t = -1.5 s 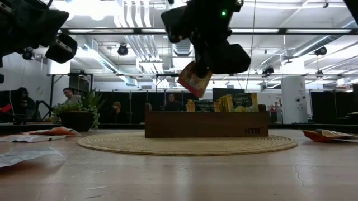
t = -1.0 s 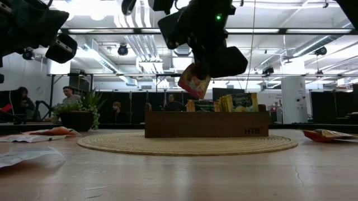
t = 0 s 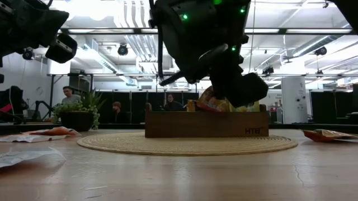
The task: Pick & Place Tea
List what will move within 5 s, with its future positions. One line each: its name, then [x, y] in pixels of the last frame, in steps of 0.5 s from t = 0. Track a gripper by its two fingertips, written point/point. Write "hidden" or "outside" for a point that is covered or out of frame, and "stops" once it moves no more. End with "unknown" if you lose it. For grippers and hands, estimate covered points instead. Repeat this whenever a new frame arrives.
orange tea packet: [213, 103] [209, 107] [204, 110] [204, 111] [205, 111] [205, 111] [205, 111] [205, 111] [205, 110] [208, 107] [209, 102]
robot's right gripper: [219, 94]/[219, 94] [212, 103]/[212, 103] [209, 102]/[205, 98] [198, 83]/[194, 75] [189, 55]/[188, 55] [207, 87]/[206, 86] [210, 95]/[210, 94] [210, 95]/[210, 94] [209, 95]/[210, 95] [213, 112]/[213, 112] [211, 101]/[211, 101]

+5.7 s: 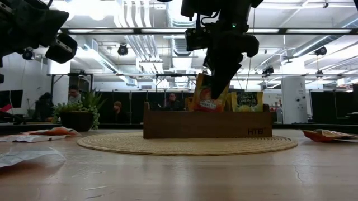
orange tea packet: [210, 94] [211, 97] [211, 100] [210, 103] [210, 105] [209, 108] [207, 114] [204, 115] stops
robot's right gripper: [215, 98]/[215, 98] [212, 98]/[212, 98] [214, 105]/[214, 105] [213, 107]/[213, 107] [213, 111]/[213, 111] [214, 111]/[213, 110] [225, 98]/[223, 98] [247, 63]/[242, 68] [268, 46]/[265, 50] [308, 48]/[304, 48] [303, 51]/[302, 49]

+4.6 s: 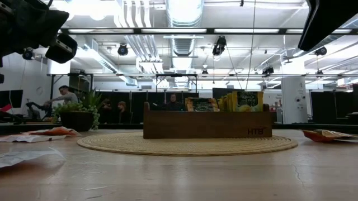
orange tea packet: [328, 136] [328, 136] [328, 136] [328, 136] [328, 136] [328, 136] [328, 136] [328, 136] [326, 136] [322, 134] [312, 127]
robot's right gripper: [305, 49]/[302, 48] [296, 41]/[296, 40] [319, 64]/[323, 67] [336, 75]/[334, 78] [350, 103]/[341, 101] [350, 114]/[343, 111] [355, 119]/[349, 116] [351, 124]/[347, 119] [353, 139]/[350, 134] [347, 143]/[344, 139] [342, 139]/[341, 139]

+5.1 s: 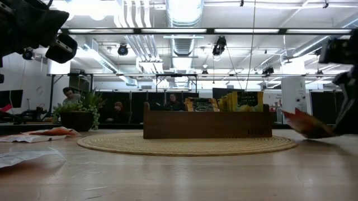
orange tea packet: [309, 124] [281, 111] [290, 131] [292, 135] [292, 135] [295, 134] [301, 132] [298, 122] [255, 94] [222, 83] [207, 86]
robot's right gripper: [338, 134]/[338, 134] [301, 91]/[301, 91] [287, 95]/[287, 95] [283, 104]/[282, 104] [273, 115]/[278, 115] [278, 122]/[283, 123] [286, 137]/[289, 137] [279, 125]/[279, 125] [236, 78]/[236, 78] [197, 87]/[197, 87] [196, 88]/[196, 88]

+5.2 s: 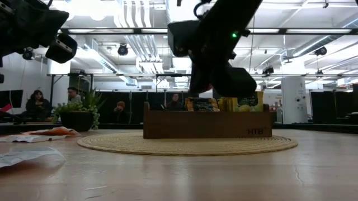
orange tea packet: [205, 89] [206, 99] [206, 104] [206, 105] [206, 106] [206, 107] [206, 108] stops
robot's right gripper: [193, 91]/[193, 91] [196, 101]/[196, 101] [195, 102]/[195, 100] [196, 97]/[192, 88] [197, 83]/[196, 73] [213, 97]/[210, 92] [209, 103]/[209, 103] [212, 107]/[211, 107] [210, 106]/[210, 106] [202, 100]/[202, 100] [196, 88]/[192, 85]

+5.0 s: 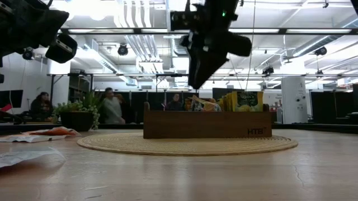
orange tea packet: [205, 111] [205, 111] [205, 111] [205, 111] [207, 112] [206, 109] [203, 99] [194, 79] [199, 86] [197, 99] [196, 102]
robot's right gripper: [196, 88]/[192, 85] [197, 93]/[188, 90] [194, 95]/[187, 91] [200, 101]/[194, 98] [202, 102]/[200, 101] [199, 102]/[199, 102] [201, 93]/[201, 93] [193, 66]/[193, 66] [201, 72]/[201, 72] [196, 87]/[196, 87] [198, 98]/[198, 98]

